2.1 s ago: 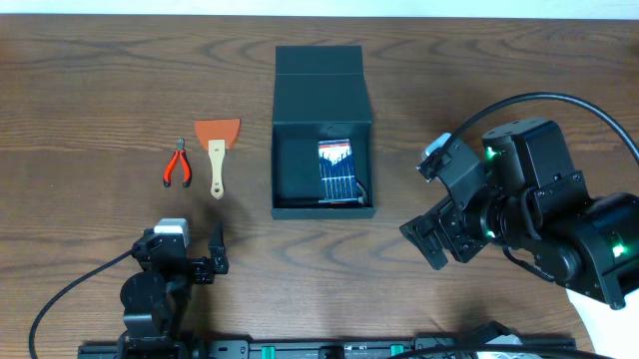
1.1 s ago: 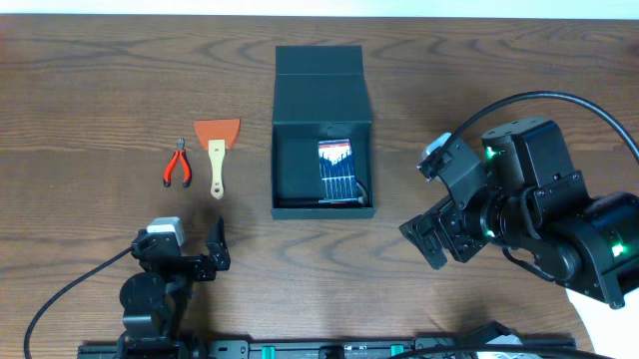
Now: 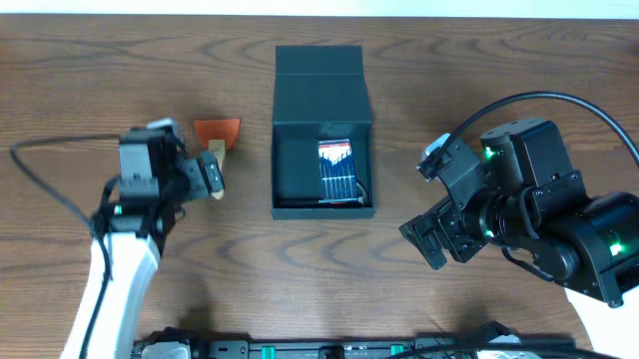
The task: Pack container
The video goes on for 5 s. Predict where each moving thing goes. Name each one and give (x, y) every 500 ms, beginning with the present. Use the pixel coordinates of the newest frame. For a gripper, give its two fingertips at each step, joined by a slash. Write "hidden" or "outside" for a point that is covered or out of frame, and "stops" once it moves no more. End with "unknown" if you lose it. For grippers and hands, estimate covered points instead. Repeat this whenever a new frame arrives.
orange scraper with wooden handle: (217, 155) (217, 155) (217, 155) (217, 155) (217, 155) (217, 155) (217, 155) (219, 154) (220, 150) (221, 147) (228, 133)
robot's left gripper: (167, 171)/(215, 159) (170, 148)/(218, 147) (191, 156)/(235, 157) (200, 163)/(242, 165) (203, 162)/(238, 164) (205, 161)/(236, 164) (210, 162)/(234, 164) (214, 160)/(229, 162) (217, 160)/(227, 161) (218, 159)/(225, 160) (211, 133)/(217, 134)

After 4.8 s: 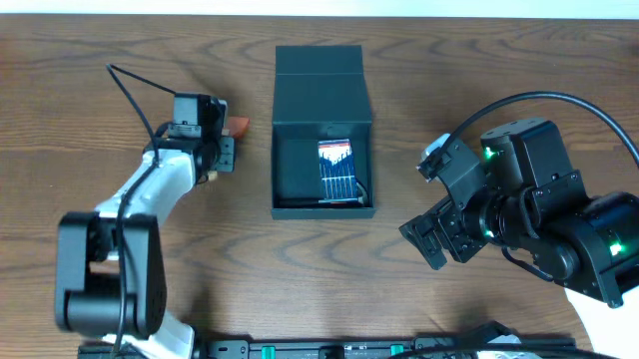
orange scraper with wooden handle: (222, 145) (237, 116) (276, 119) (310, 144) (329, 164) (319, 162) (318, 165) (317, 169) stops
robot's left gripper: (216, 150)/(222, 150) (210, 118)/(217, 118) (279, 143)/(285, 146) (304, 155)/(308, 158) (321, 172)/(324, 175) (312, 169)/(316, 172) (281, 127)/(322, 153) (135, 156)/(189, 144) (136, 177)/(183, 160) (160, 169)/(206, 166) (157, 176)/(202, 171)

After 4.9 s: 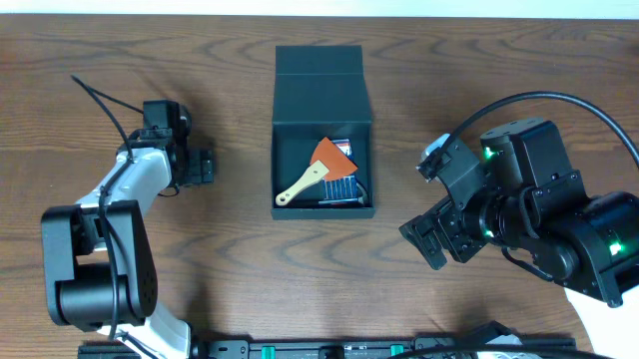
red-handled pliers: hidden hidden hidden hidden hidden hidden hidden (224, 132) (274, 152) hidden (286, 171)
robot's left gripper: (157, 175)/(202, 171) (162, 176)/(206, 171) (170, 176)/(204, 172) (175, 176)/(200, 172) (177, 176)/(199, 173) (177, 175)/(198, 172) (175, 171)/(195, 168) (224, 136)/(245, 138) (292, 158)/(310, 165) (287, 168)/(306, 171) (277, 150)/(322, 153)

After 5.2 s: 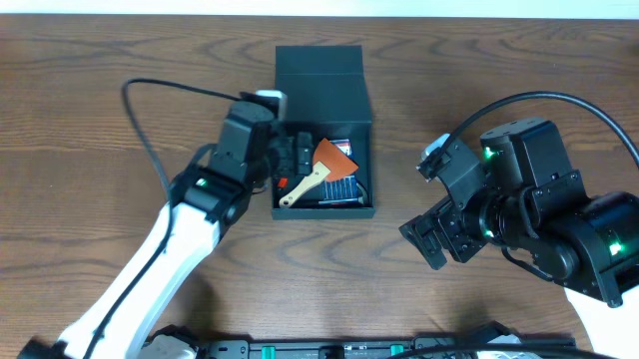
dark box with hinged lid: (323, 134) (323, 134) (323, 134) (323, 134) (323, 134) (323, 134) (322, 133) (322, 132) (320, 129) (315, 112) (313, 105)
robot's left gripper: (261, 137)/(310, 139) (194, 134)/(247, 132) (183, 114)/(224, 111) (241, 103)/(241, 103) (259, 115)/(260, 115) (258, 86)/(259, 85) (263, 92)/(264, 92) (268, 98)/(268, 97) (273, 95)/(273, 95) (265, 61)/(266, 61) (262, 49)/(262, 49)
robot's right gripper: (407, 227)/(453, 189) (407, 227)/(453, 189) (407, 227)/(453, 189) (406, 224)/(452, 186) (386, 168)/(436, 131) (390, 98)/(390, 98) (397, 96)/(397, 96) (366, 106)/(366, 106) (350, 101)/(350, 101) (344, 77)/(344, 77) (344, 73)/(344, 73)

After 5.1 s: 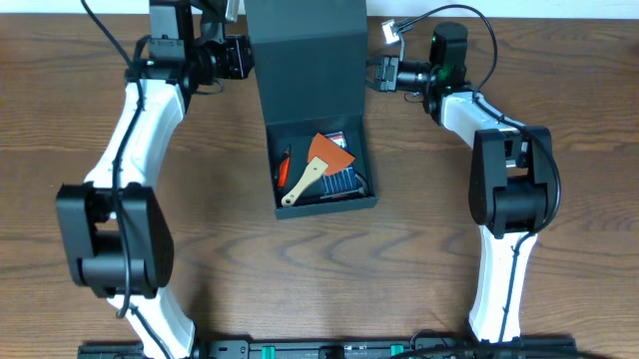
dark box with hinged lid: (313, 104) (315, 110) (318, 131) (323, 166) stops
robot's left gripper: (261, 52)/(261, 52) (259, 87)/(260, 87) (245, 90)/(246, 90) (240, 93)/(241, 94) (241, 122)/(241, 122) (232, 129)/(262, 142) (228, 128)/(266, 143) (210, 109)/(255, 125) (161, 162)/(212, 157) (159, 211)/(207, 204) (161, 214)/(208, 207)
robot's right gripper: (344, 74)/(344, 74) (344, 87)/(344, 87) (350, 93)/(350, 93) (376, 96)/(376, 96) (414, 114)/(414, 114) (395, 177)/(446, 168) (396, 204)/(445, 195) stops

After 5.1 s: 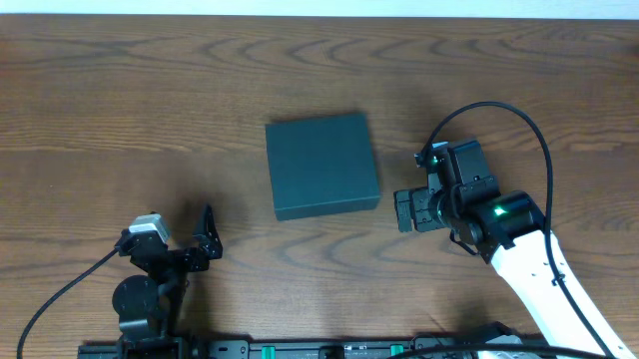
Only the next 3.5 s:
robot's right gripper: (396, 205)/(445, 196) (396, 205)/(445, 196) (405, 214)/(455, 205) (423, 235)/(476, 215) (394, 250)/(439, 227) (389, 251)/(433, 227) stops

